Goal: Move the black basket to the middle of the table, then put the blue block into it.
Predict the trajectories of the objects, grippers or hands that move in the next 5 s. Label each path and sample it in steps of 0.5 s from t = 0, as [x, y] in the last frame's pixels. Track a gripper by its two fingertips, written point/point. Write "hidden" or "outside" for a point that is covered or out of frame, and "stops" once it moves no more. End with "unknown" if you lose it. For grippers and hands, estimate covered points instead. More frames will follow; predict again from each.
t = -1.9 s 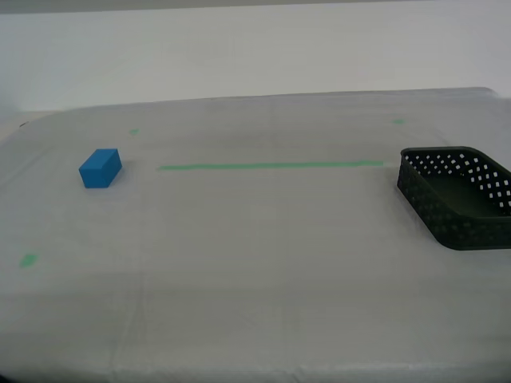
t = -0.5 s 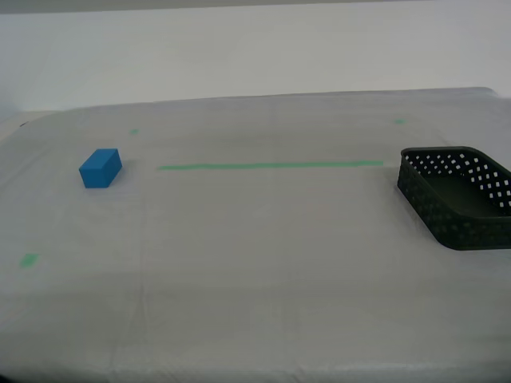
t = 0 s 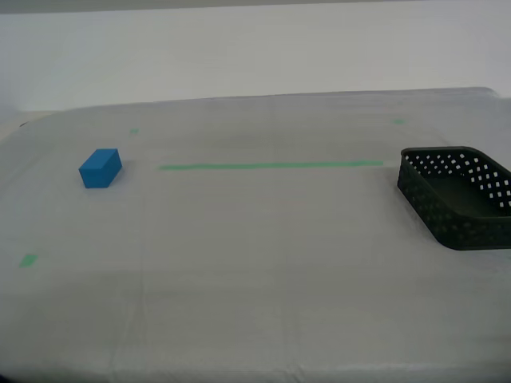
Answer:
right gripper: outside outside outside [499, 127]/[509, 129] [482, 163]/[509, 166] [474, 177]/[509, 181] [475, 187]/[509, 191] [474, 197]/[509, 201] [477, 202]/[509, 205] [484, 201]/[507, 203] [489, 200]/[501, 202]

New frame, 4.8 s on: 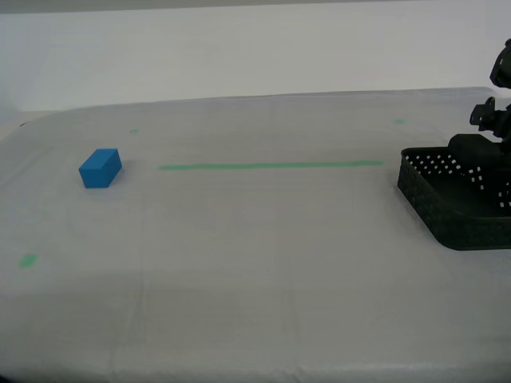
black perforated basket: [469, 197] [469, 197] [469, 197] [469, 197] [469, 197] [470, 196] [471, 191] [472, 172] [473, 128] [470, 79] [455, 52]
right gripper: [489, 200]/[501, 202] [489, 199]/[501, 201] [489, 199]/[500, 201] [489, 199]/[500, 201] [489, 199]/[499, 201] [492, 199]/[496, 200] [494, 191]/[498, 192] [498, 170]/[502, 170] [500, 124]/[504, 125] [499, 74]/[503, 75] [485, 47]/[489, 48]

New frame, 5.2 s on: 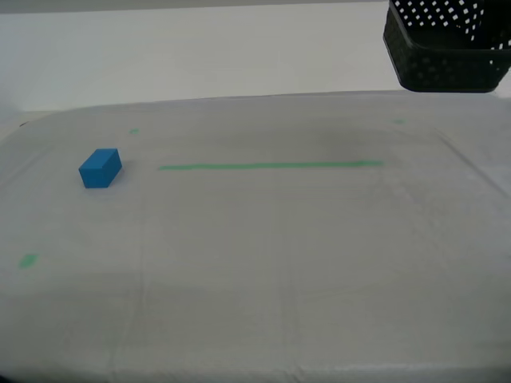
black perforated basket: [449, 42] [413, 33] [395, 32] [377, 31] [335, 53] [288, 82] [286, 112] [282, 132] [280, 140] [281, 146] [282, 151]
right gripper: [479, 37]/[483, 38] [441, 27]/[445, 28] [422, 27]/[426, 28] [403, 26]/[407, 27] [361, 51]/[365, 52] [315, 82]/[319, 83] [314, 113]/[318, 114] [312, 132]/[316, 132] [310, 139]/[314, 140] [311, 145]/[315, 146] [310, 149]/[316, 150]

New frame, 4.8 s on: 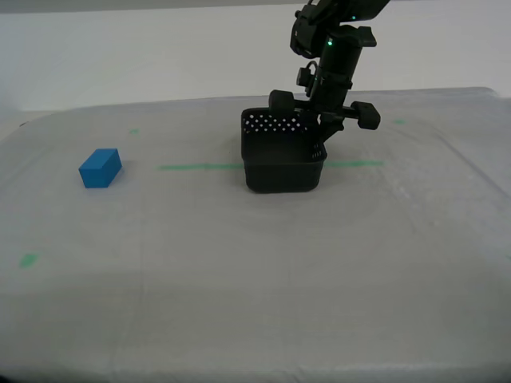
right gripper: [311, 148]/[315, 149] [309, 149]/[317, 151] [305, 150]/[320, 152] [293, 146]/[330, 150] [295, 111]/[341, 117] [340, 79]/[390, 83] [390, 51]/[444, 52] [412, 62]/[466, 61] [434, 72]/[488, 71] [455, 83]/[509, 81] [454, 81]/[509, 80]

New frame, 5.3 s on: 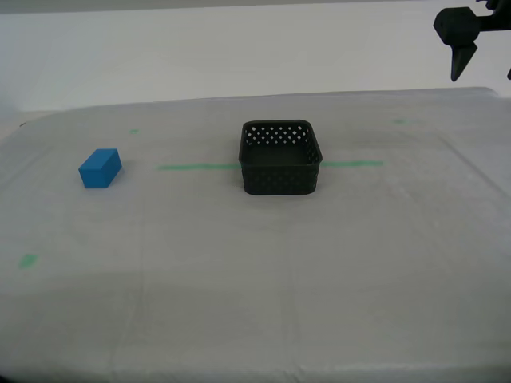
left gripper: outside outside outside outside [48, 34]/[53, 32] [56, 44]/[61, 43] [57, 51]/[62, 50] [48, 55]/[68, 54] [35, 55]/[80, 53] [37, 60]/[89, 60] [43, 83]/[94, 82]

